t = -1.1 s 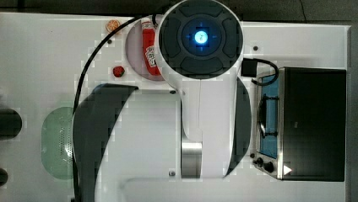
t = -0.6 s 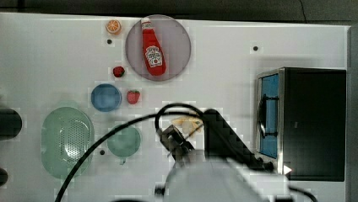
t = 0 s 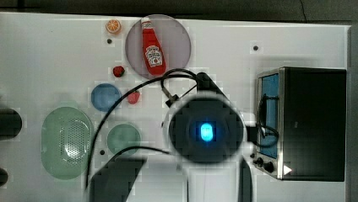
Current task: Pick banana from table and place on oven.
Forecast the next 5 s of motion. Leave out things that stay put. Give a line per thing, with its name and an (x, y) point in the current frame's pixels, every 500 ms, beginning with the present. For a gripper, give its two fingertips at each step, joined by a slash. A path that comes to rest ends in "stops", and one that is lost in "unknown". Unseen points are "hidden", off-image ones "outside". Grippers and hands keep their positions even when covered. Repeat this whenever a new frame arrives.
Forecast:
peeled yellow banana: hidden (188, 123) (188, 123) hidden hidden hidden hidden hidden (189, 114) stops
gripper: (205, 140)/(182, 111) (199, 138)/(183, 116) (197, 125)/(182, 105) (189, 131)/(175, 114) (185, 130)/(175, 119) (185, 127)/(180, 121) (186, 116)/(179, 108) (203, 114)/(195, 103) (275, 116)/(267, 104) (337, 142)/(329, 133) (342, 140)/(329, 128)

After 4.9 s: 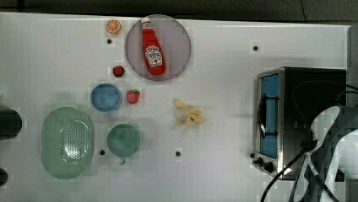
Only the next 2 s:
gripper: (339, 142)/(329, 132) (347, 139)/(321, 118) (356, 133)/(323, 114) (333, 150)/(297, 119) (257, 131)/(227, 94)

